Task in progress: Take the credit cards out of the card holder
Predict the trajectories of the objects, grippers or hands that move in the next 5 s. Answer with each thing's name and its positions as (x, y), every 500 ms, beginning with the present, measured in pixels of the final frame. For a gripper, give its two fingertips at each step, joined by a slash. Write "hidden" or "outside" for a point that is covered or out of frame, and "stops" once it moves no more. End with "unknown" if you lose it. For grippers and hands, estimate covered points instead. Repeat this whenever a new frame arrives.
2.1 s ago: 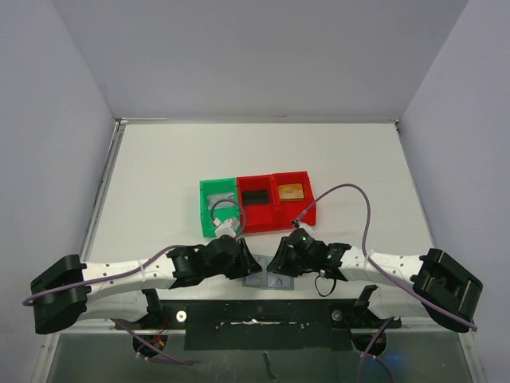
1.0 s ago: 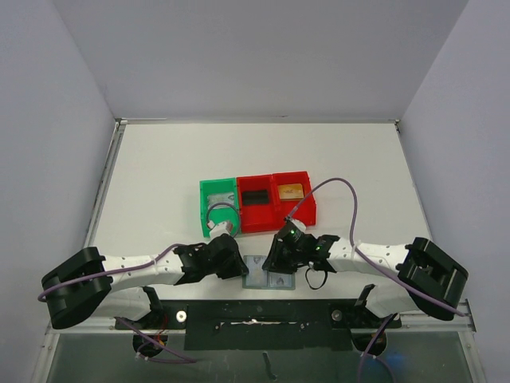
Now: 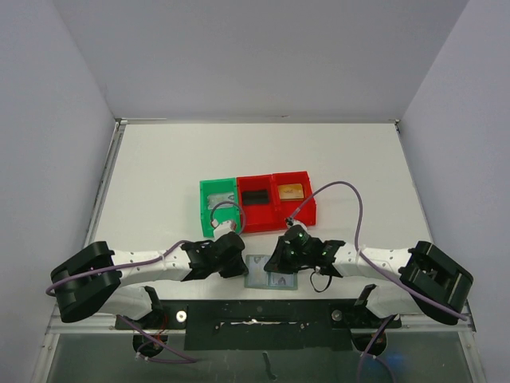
silver credit card: (258, 271) (260, 271) (263, 271) (264, 271) (264, 271) (265, 271) (267, 271) (270, 271) stops
robot's left gripper: (248, 271)/(248, 271) (249, 270)/(249, 270) (248, 270)/(248, 270) (246, 268)/(252, 267) (258, 270)/(260, 270) stops
robot's right gripper: (266, 269)/(266, 269) (269, 270)/(269, 270) (273, 270)/(273, 270) (273, 269)/(273, 269) (272, 268)/(272, 268) (273, 269)/(273, 269) (276, 268)/(276, 268) (279, 268)/(280, 269) stops

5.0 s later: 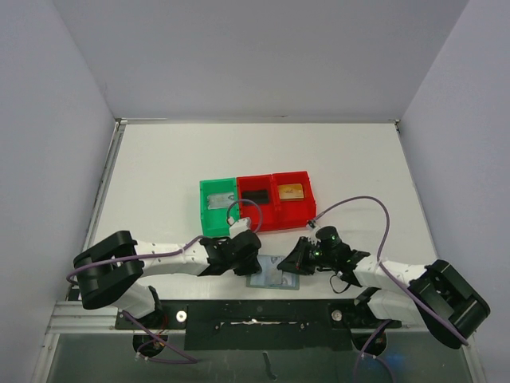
grey-green card holder: (273, 272) (266, 272) stops
silver credit card: (273, 271) (280, 270) (275, 266) (265, 269) (263, 260) (260, 253) (259, 249) (263, 250) (262, 248) (261, 247) (259, 244)
silver credit card: (284, 272) (277, 272) stops
robot's left gripper: (260, 269)/(260, 269) (253, 269)/(253, 269) (241, 265)/(248, 264) (232, 258)/(243, 255) (238, 259)/(251, 254) (244, 253)/(250, 247) (250, 246)/(252, 242) (249, 244)/(250, 241) (247, 247)/(249, 243) (251, 247)/(252, 244) (253, 248)/(253, 247)
robot's right gripper: (279, 268)/(279, 268) (285, 267)/(285, 267) (280, 262)/(280, 262) (269, 267)/(269, 267) (266, 257)/(266, 257) (264, 251)/(264, 251) (263, 247)/(263, 247) (265, 245)/(265, 245) (269, 246)/(269, 246) (265, 244)/(265, 244) (264, 243)/(264, 243)

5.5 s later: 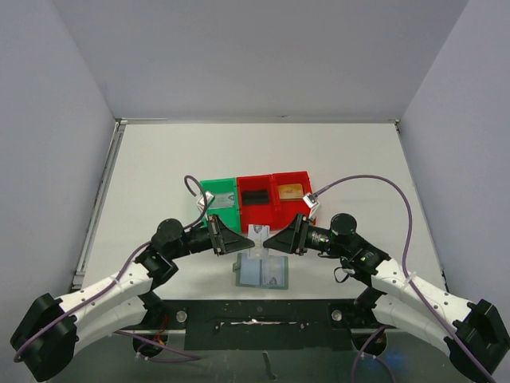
silver credit card: (258, 242) (235, 218) hidden hidden hidden hidden hidden hidden hidden (222, 203) (222, 203)
robot's left gripper: (254, 242)/(254, 242) (237, 215)/(237, 215) (214, 207)/(214, 207) (208, 204)/(208, 204) (217, 201)/(217, 201) (221, 199)/(221, 199) (221, 199)/(221, 199) (219, 199)/(221, 205) (216, 181)/(223, 198) (208, 164)/(230, 180) (235, 210)/(251, 217)
robot's right gripper: (264, 243)/(268, 244) (274, 237)/(288, 241) (288, 231)/(304, 235) (297, 230)/(312, 233) (294, 232)/(310, 237) (295, 232)/(310, 237) (295, 233)/(310, 238) (295, 233)/(311, 239) (293, 234)/(309, 241) (289, 235)/(306, 243) (285, 241)/(302, 250)

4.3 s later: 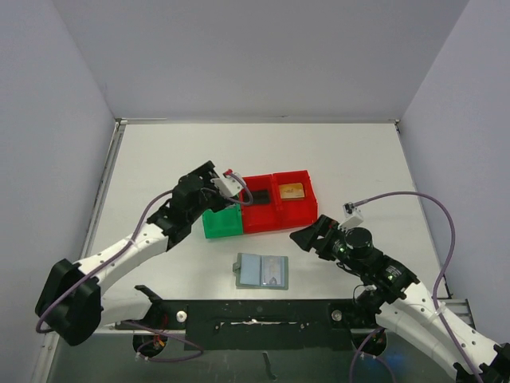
robot's left gripper: (211, 168)/(225, 187) (219, 179)/(239, 191) (249, 231)/(265, 235) (261, 251)/(278, 249) (258, 262)/(270, 259) (261, 268)/(268, 266) (261, 272)/(265, 271) (261, 272)/(261, 271) stops
robot's right gripper: (291, 235)/(308, 242) (287, 238)/(304, 246) (284, 243)/(301, 252) (283, 245)/(299, 255) (279, 256)/(289, 261) (275, 263)/(280, 264) (277, 267)/(278, 267) stops

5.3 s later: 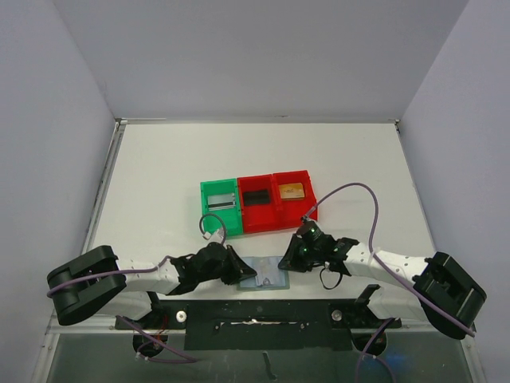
silver credit card: (222, 203) (222, 203) (222, 203) (222, 203) (222, 203) (222, 203) (222, 204) (225, 207) (225, 207) (229, 203) (234, 201)
green bin: (222, 208) (222, 208) (222, 208) (222, 208) (222, 208) (222, 208) (222, 209) (226, 211) (226, 211) (230, 208) (235, 206)
red bin with black card: (259, 203) (259, 203) (259, 203) (259, 203) (259, 203) (259, 203) (260, 203) (262, 203) (262, 203) (266, 203) (271, 203)
red bin with gold card: (295, 199) (295, 199) (295, 199) (295, 199) (295, 199) (295, 199) (295, 198) (298, 195) (298, 195) (303, 198) (309, 201)
robot's right gripper: (279, 267)/(281, 267) (269, 260)/(273, 262) (270, 266)/(272, 267) (270, 266)/(272, 267) (270, 226)/(283, 228) (277, 208)/(291, 209) (278, 202)/(287, 202) (281, 199)/(288, 200) (276, 200)/(284, 199) (282, 201)/(287, 202) (293, 204)/(298, 204)

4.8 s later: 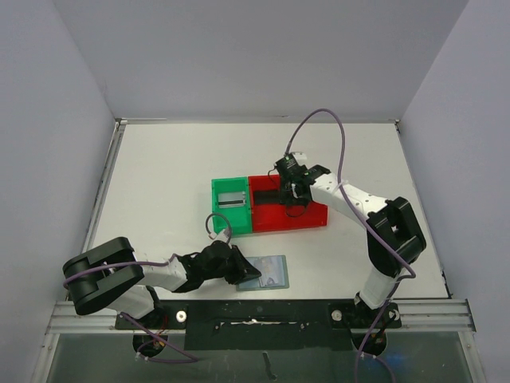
silver credit card: (267, 272) (267, 272) (267, 272) (267, 272) (267, 272) (266, 271) (261, 270) (254, 268) (248, 266) (248, 252) (244, 244)
robot's left gripper: (260, 274)/(261, 274) (261, 273)/(261, 273) (260, 273)/(260, 273) (259, 272)/(259, 272) (258, 273)/(259, 272) (258, 272)/(259, 271) (258, 272)/(259, 272) (253, 269)/(253, 269) (245, 266)/(245, 266) (246, 253)/(246, 253) (238, 243)/(238, 243)
robot's right gripper: (286, 203)/(291, 203) (293, 203)/(302, 203) (286, 201)/(298, 201) (269, 258)/(273, 259) (263, 266)/(266, 267) (268, 266)/(272, 267) (266, 267)/(269, 268) (266, 266)/(270, 267) (260, 246)/(272, 248) (267, 235)/(280, 237) (261, 239)/(269, 239)

